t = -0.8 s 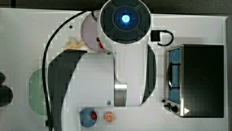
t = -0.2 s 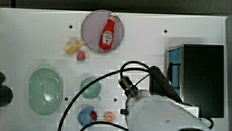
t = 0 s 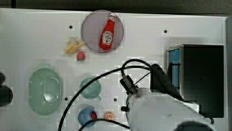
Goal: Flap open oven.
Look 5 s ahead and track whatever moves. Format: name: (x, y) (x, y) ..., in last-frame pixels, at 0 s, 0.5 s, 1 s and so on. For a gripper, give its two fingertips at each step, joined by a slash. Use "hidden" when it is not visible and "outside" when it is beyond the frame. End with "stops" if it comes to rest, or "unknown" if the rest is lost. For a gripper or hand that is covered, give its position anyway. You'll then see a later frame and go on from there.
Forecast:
blue oven door with black handle: (174, 76) (174, 76) (174, 76) (174, 76) (174, 76) (174, 76) (174, 76) (173, 76) (171, 76) (160, 75) (156, 75)
gripper: (140, 102)/(129, 86) (135, 96)/(131, 90) (149, 86)/(144, 81) (166, 84)/(159, 81) (185, 83)/(179, 82) (186, 81)/(180, 80) (180, 81)/(174, 80) (177, 79)/(171, 78) (165, 77)/(159, 77) (152, 75)/(147, 76) (144, 78)/(139, 78)

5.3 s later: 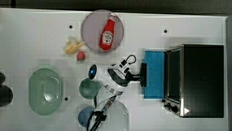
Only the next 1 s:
gripper: (142, 79)/(138, 79) (140, 78)/(136, 78) (138, 69)/(133, 65)

